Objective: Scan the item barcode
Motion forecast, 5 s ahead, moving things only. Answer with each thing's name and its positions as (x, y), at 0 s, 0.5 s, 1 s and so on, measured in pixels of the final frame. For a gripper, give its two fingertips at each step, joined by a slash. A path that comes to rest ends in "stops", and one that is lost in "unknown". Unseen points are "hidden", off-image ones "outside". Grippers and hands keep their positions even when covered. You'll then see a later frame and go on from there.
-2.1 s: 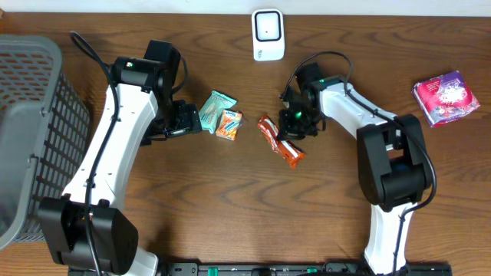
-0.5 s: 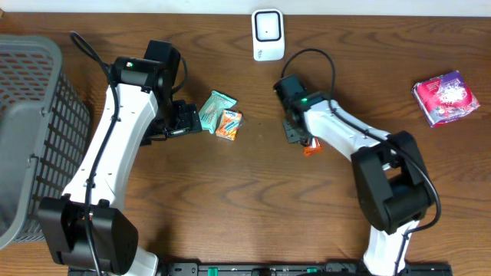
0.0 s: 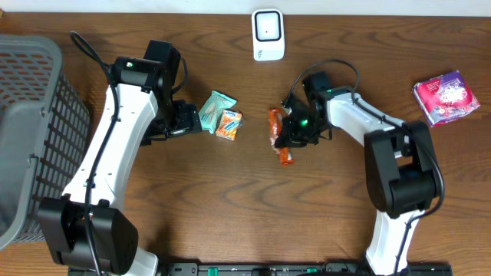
red-orange candy bar: (280, 136) (275, 136) (279, 151) (280, 152) (280, 152) (280, 152) (280, 152) (280, 152) (280, 152) (271, 150) (251, 147)
left gripper: (196, 125)/(146, 141) (196, 125)/(146, 141) (196, 125)/(146, 141) (196, 125)/(146, 141) (198, 124)/(147, 141) (222, 121)/(169, 136) (265, 129)/(211, 138) (285, 145)/(242, 151) (284, 150)/(257, 156) (278, 151)/(259, 154) (262, 148)/(243, 145)
right gripper: (276, 144)/(285, 142) (270, 142)/(277, 144) (277, 151)/(292, 154) (285, 120)/(314, 128) (312, 94)/(320, 102) (321, 93)/(328, 100) stops

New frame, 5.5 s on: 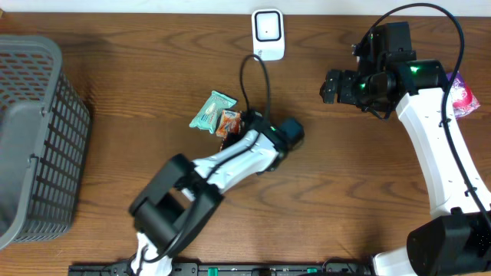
red-orange candy bar: (232, 144) (239, 163) (244, 173) (245, 176) (245, 176) (245, 176) (244, 176) (250, 149) (264, 92) (271, 53) (271, 31)
left gripper: (247, 146)/(229, 136) (249, 153)/(229, 149) (251, 142)/(213, 144) (194, 122)/(146, 139) (172, 120)/(123, 149) (166, 120)/(117, 151) stops
right gripper: (321, 93)/(328, 100) (321, 93)/(328, 100) (321, 93)/(328, 100) (303, 94)/(315, 103) (249, 135)/(278, 143) (242, 154)/(277, 169) (234, 173)/(261, 185) (245, 148)/(258, 153) (259, 96)/(270, 100) (265, 58)/(274, 64) (263, 35)/(272, 42)

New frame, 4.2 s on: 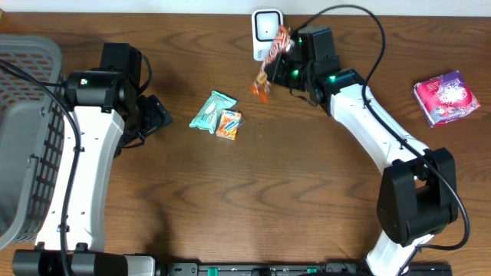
red-orange candy bar: (271, 64) (271, 43) (284, 27) (364, 50) (470, 94) (469, 132) (464, 145) stops
right gripper: (266, 71)/(275, 75) (264, 48)/(273, 54) (276, 31)/(285, 38) (357, 50)/(366, 57) (456, 84)/(467, 95) (465, 109)/(478, 129) (455, 98)/(470, 124) (353, 76)/(379, 95) (250, 96)/(286, 99) (213, 126)/(250, 120) (216, 136)/(253, 134)

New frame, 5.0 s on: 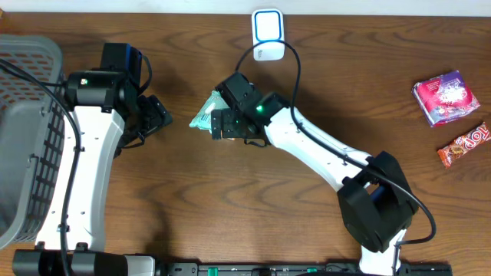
small orange packet: (229, 125) (229, 125) (229, 125) (228, 125) (237, 129) (253, 134) (264, 141) (264, 141) (264, 141) (264, 141) hidden
right gripper: (216, 136)/(253, 134) (239, 117)/(274, 129) (234, 110)/(268, 121) (222, 118)/(249, 128) (230, 123)/(251, 131) (245, 123)/(264, 130) (263, 133)/(281, 136) (254, 135)/(278, 135) (246, 137)/(276, 135) (237, 140)/(273, 135) (241, 143)/(276, 137)

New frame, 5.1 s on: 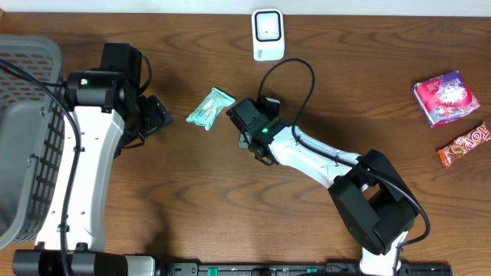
small orange packet: hidden (265, 146) (265, 146) (264, 147) (264, 147) hidden hidden hidden (246, 143) (247, 154) (271, 152)
right gripper: (242, 144)/(276, 138) (252, 151)/(278, 146) (252, 153)/(277, 147) (252, 155)/(275, 148) (251, 157)/(273, 150) (249, 162)/(270, 155) (246, 166)/(266, 159) (244, 163)/(262, 156) (247, 144)/(260, 144) (243, 146)/(256, 148) (276, 147)/(284, 152)

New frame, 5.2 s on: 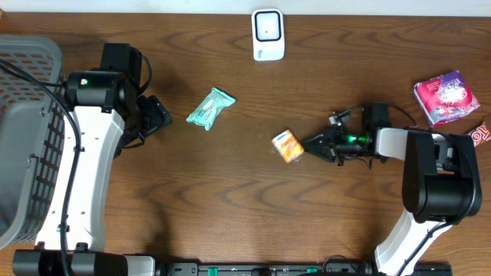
small orange packet: (288, 146) (289, 143) (289, 143) (285, 146) (283, 89) (281, 32) hidden hidden (392, 69) (402, 90) (415, 117)
right gripper: (301, 143)/(305, 150) (311, 118)/(328, 128) (279, 136)/(302, 141) (280, 143)/(295, 146) (277, 91)/(292, 91) (275, 39)/(289, 37) (264, 20)/(280, 16) (299, 24)/(314, 21) (366, 56)/(385, 56) (385, 74)/(413, 78) (391, 87)/(430, 95)

